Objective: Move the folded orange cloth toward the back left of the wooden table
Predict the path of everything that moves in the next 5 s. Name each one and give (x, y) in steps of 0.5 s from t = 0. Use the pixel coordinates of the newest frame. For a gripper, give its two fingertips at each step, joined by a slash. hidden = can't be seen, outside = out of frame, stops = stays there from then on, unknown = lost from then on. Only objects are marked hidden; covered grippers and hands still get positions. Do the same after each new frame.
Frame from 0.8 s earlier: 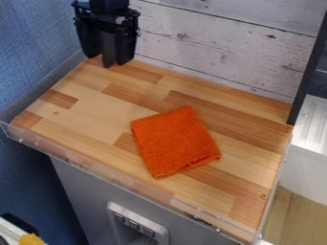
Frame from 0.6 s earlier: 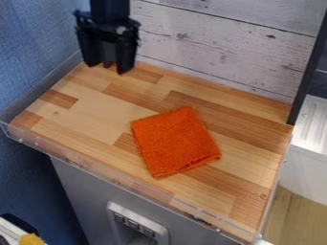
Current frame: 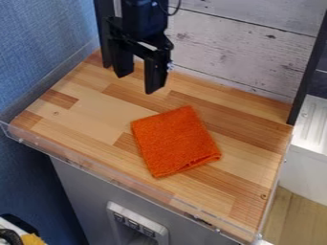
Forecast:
folded orange cloth: (175, 141) (175, 141) (175, 141) (175, 141) (175, 141) (174, 140) (171, 133) (162, 123) (152, 110) (146, 106) (143, 107)
black robot gripper: (123, 76)/(153, 92) (141, 81)/(168, 100) (159, 88)/(180, 105) (174, 109)/(185, 117) (181, 136)/(187, 139) (178, 148)/(184, 150) (175, 142)/(181, 144) (167, 129)/(173, 132) (158, 116)/(164, 118) (151, 111)/(162, 114) (131, 94)/(162, 102)

